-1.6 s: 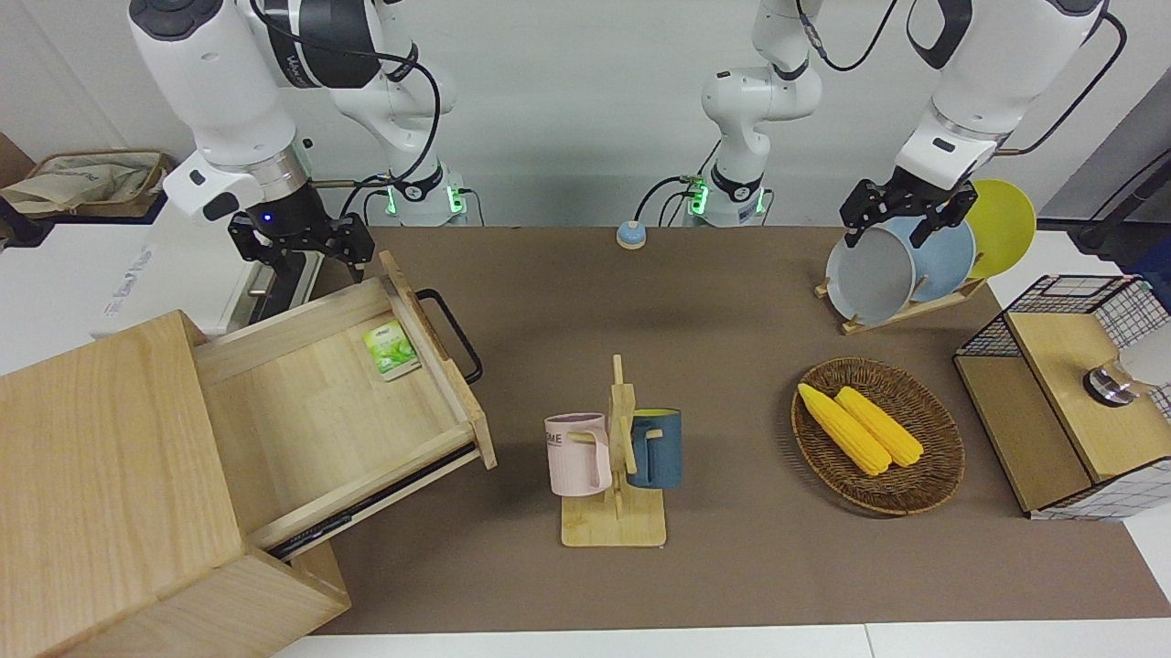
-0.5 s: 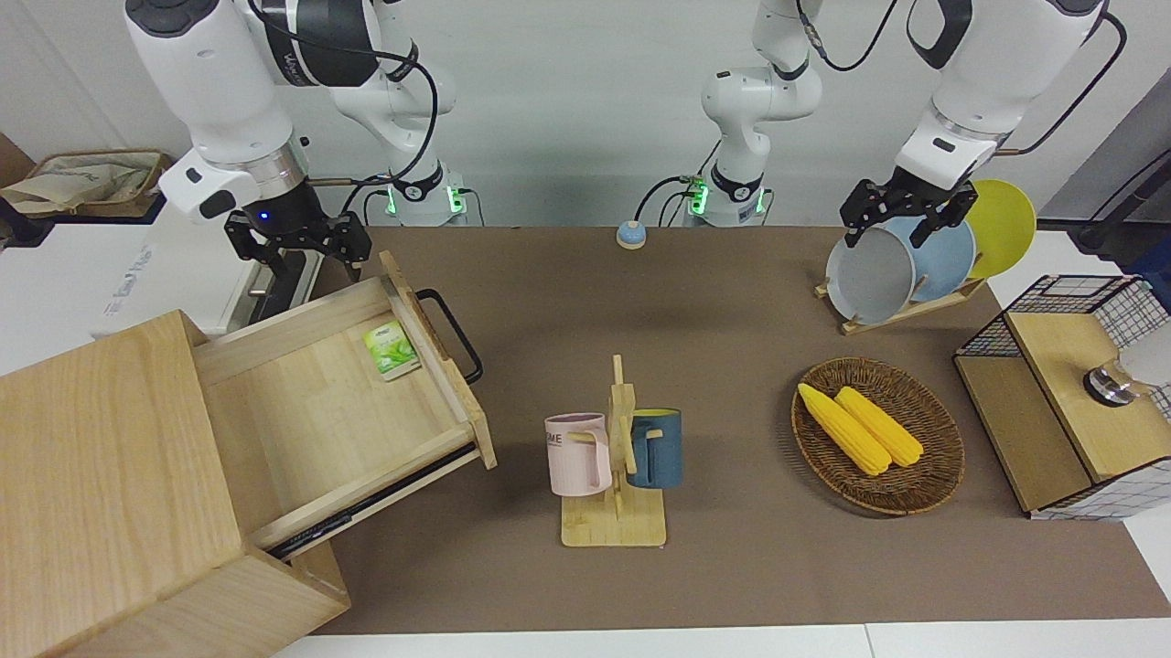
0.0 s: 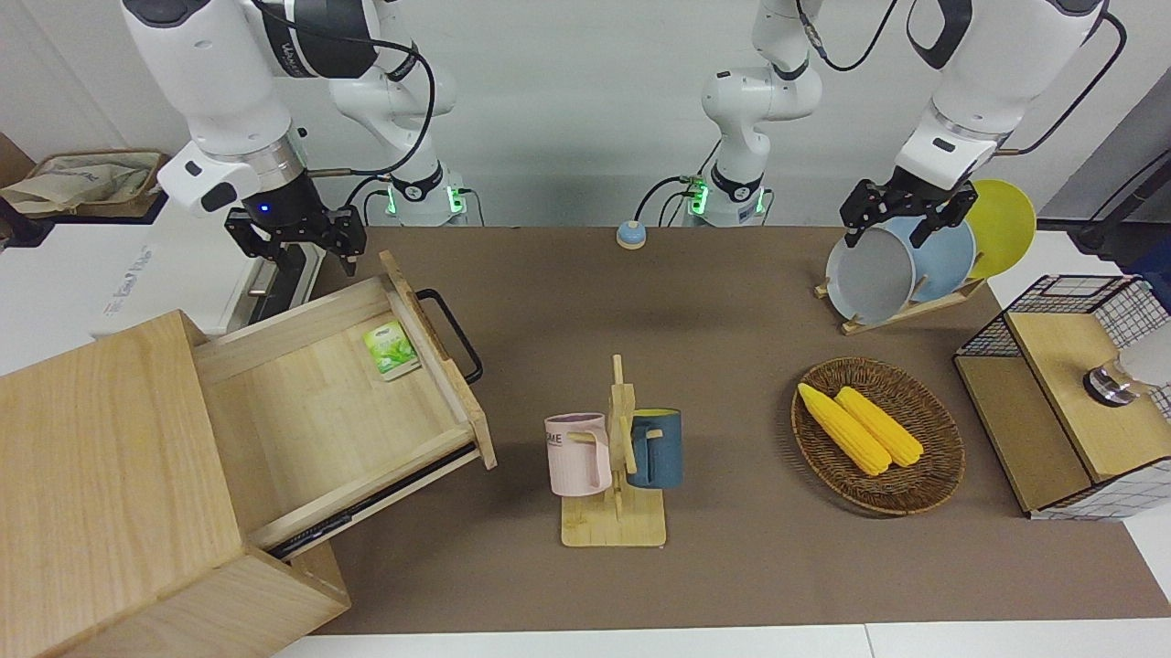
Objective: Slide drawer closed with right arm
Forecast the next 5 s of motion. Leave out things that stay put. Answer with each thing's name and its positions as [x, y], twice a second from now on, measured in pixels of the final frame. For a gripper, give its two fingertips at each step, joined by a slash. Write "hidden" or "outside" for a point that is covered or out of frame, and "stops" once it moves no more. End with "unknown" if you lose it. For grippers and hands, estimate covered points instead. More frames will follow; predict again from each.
robot's right gripper: [292, 272]/[350, 270] [321, 274]/[327, 274] [319, 267]/[320, 267] [315, 246]/[316, 246] [400, 233]/[401, 233] [490, 229]/[490, 229] [531, 258]/[531, 259] [538, 282]/[538, 282] [535, 311]/[536, 311] [526, 326]/[526, 326] [498, 345]/[498, 346]

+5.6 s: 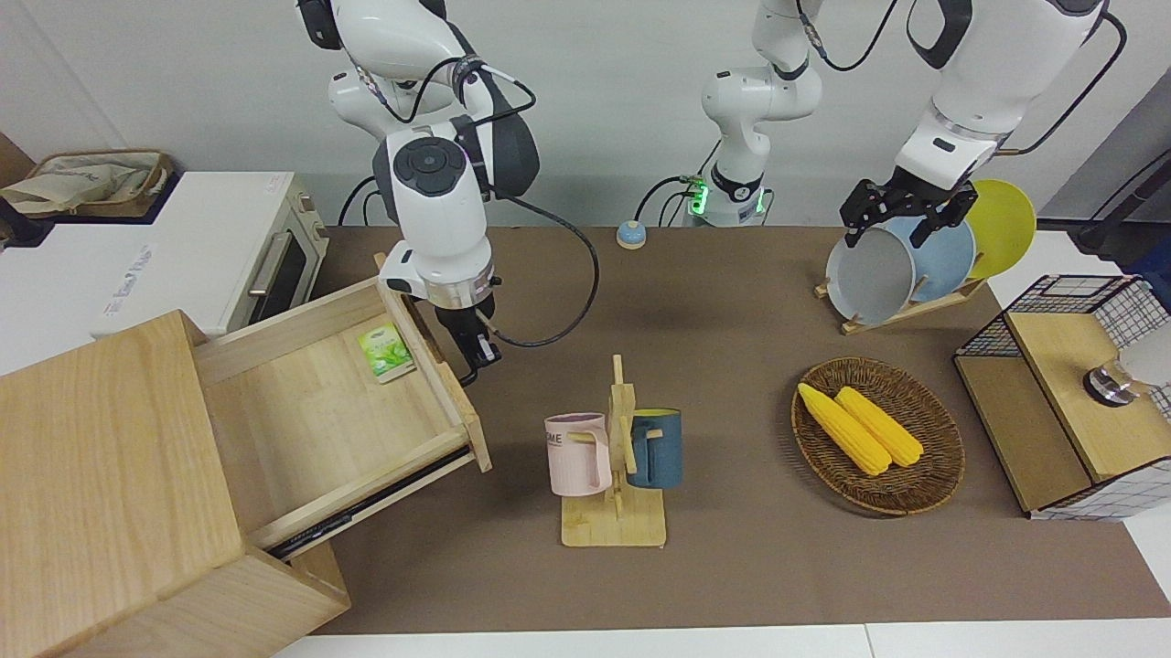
wooden drawer with black handle: [331, 413] [304, 425] [262, 445] [220, 466] [176, 487] [141, 505] stops
small green packet: [384, 353] [359, 363] [317, 382] [273, 402] [229, 422] hidden hidden hidden hidden hidden hidden
robot's right gripper: [478, 363]/[478, 363] [453, 378]/[453, 378] [418, 393]/[419, 393] [370, 408]/[371, 408] [340, 424]/[340, 424] [303, 432]/[303, 432] [302, 433]/[302, 433] [298, 433]/[299, 433] [299, 433]/[300, 433] [355, 422]/[355, 422] [402, 350]/[402, 351]

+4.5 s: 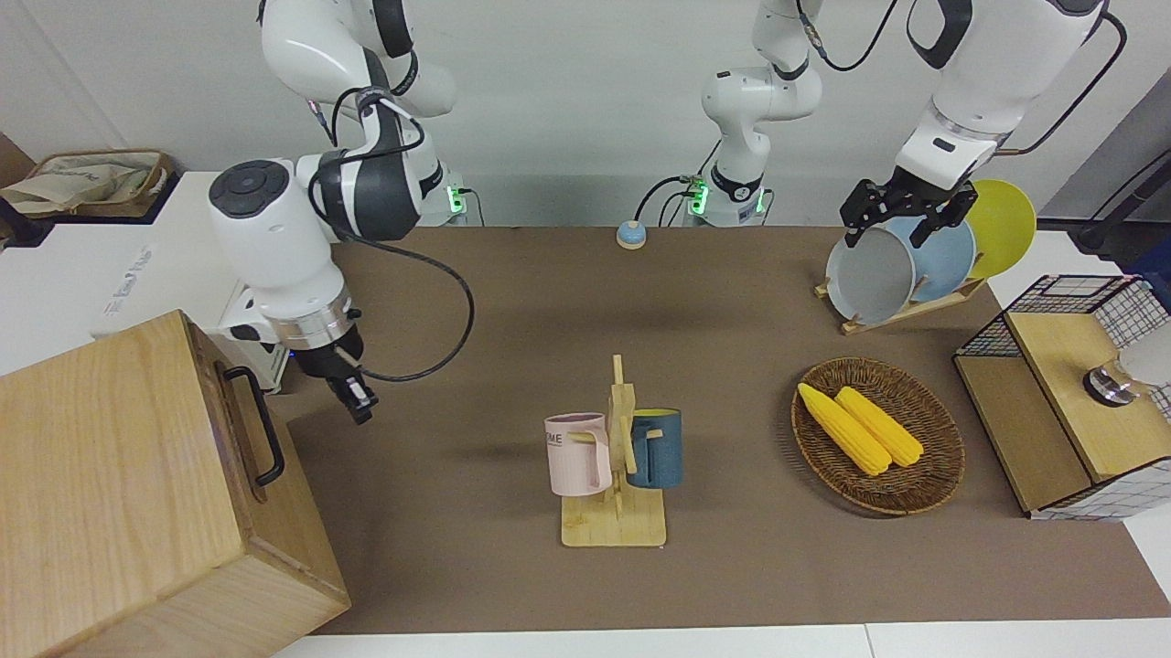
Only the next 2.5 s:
robot's right gripper: [361, 419]/[362, 419] [400, 346]/[401, 346] [374, 293]/[374, 293] [338, 282]/[339, 282] [324, 282]/[353, 283] [298, 281]/[363, 282]

